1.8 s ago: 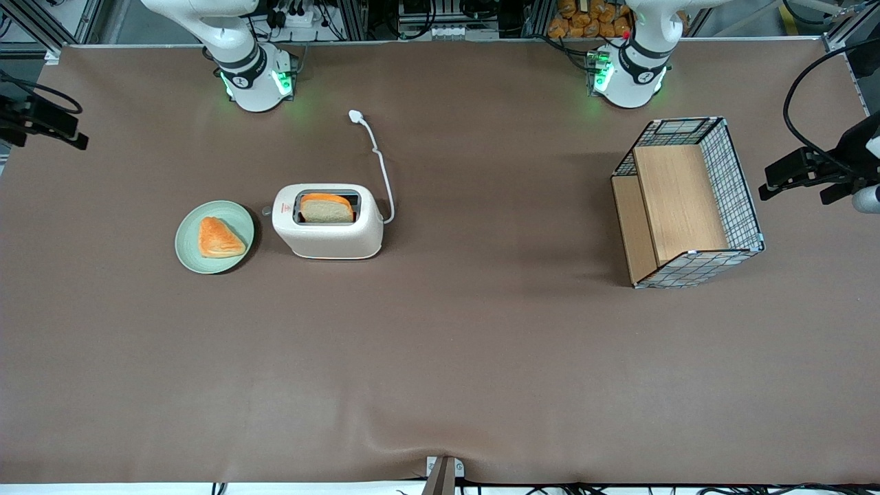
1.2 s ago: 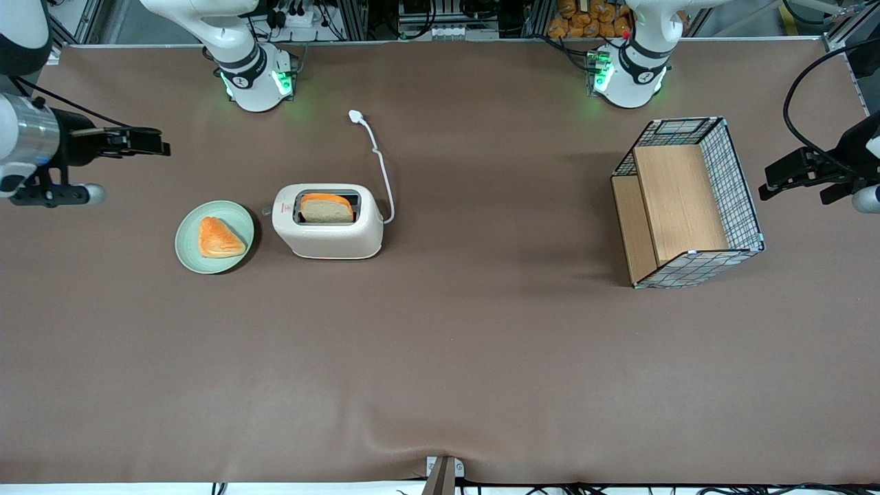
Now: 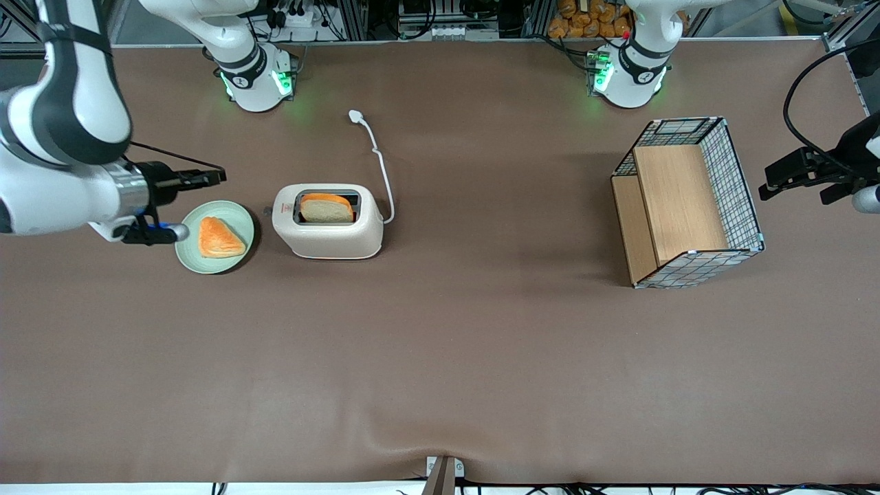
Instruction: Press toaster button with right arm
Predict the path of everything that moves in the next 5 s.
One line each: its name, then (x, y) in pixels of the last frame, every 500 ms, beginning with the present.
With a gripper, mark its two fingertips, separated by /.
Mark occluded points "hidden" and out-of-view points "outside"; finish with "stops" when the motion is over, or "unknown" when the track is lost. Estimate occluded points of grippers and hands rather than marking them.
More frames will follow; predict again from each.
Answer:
gripper: (213, 175)/(225, 174) (242, 198)/(242, 198) (250, 203)/(251, 203) (262, 206)/(262, 206) (265, 207)/(265, 207) (268, 208)/(269, 208) (271, 212)/(272, 212) stops

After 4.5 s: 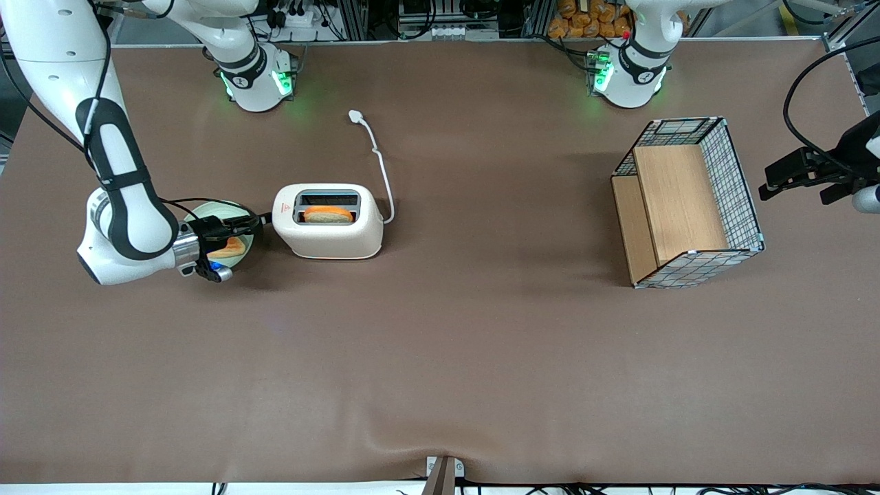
gripper: (273, 215)/(274, 215) (274, 216)/(274, 216) (275, 216)/(275, 216) (275, 216)/(275, 216) (273, 217)/(273, 217) (247, 228)/(247, 228) (192, 243)/(209, 240) (111, 251)/(151, 242) (48, 218)/(99, 207) (22, 180)/(77, 174) (28, 147)/(83, 147)

